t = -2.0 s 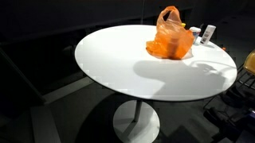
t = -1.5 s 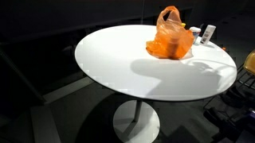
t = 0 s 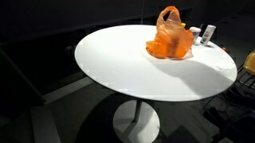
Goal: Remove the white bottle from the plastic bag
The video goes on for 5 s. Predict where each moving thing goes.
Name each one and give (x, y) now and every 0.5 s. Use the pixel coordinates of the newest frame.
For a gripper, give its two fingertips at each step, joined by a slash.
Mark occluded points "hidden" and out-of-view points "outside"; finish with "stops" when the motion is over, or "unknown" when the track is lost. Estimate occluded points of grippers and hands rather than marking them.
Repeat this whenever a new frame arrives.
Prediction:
white bottle with orange label: (173, 47) (173, 47) (173, 47) (173, 47) (173, 47) (173, 48) (171, 49) (169, 50) stops
black robot gripper: outside outside outside (194, 18)/(204, 18) (185, 27)/(194, 27) (181, 32)/(188, 32) (179, 36)/(186, 36) (178, 38)/(186, 37) (178, 32)/(186, 33) (175, 32)/(183, 33) (171, 36)/(179, 36)

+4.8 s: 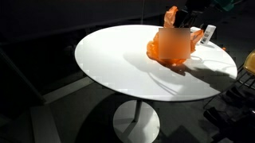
white bottle with orange label: (169, 50) (169, 50) (169, 50) (169, 46) (174, 34) (187, 22) (198, 21) (209, 20) (213, 29) (213, 36) (211, 40)
black robot gripper: (173, 33)/(181, 33) (169, 40)/(177, 40) (168, 44)/(173, 42) (170, 38)/(174, 36) (176, 26)/(180, 24) (188, 13)/(193, 10) (200, 11)/(205, 9) (212, 9)/(217, 7) (215, 20)/(220, 18) (213, 29)/(219, 27) (211, 34)/(217, 31)

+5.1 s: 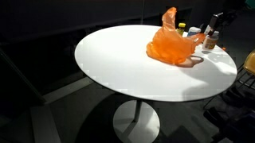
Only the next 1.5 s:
black robot gripper: (210, 34)/(216, 32) (204, 35)/(219, 34) (210, 29)/(224, 29) (216, 23)/(230, 23)

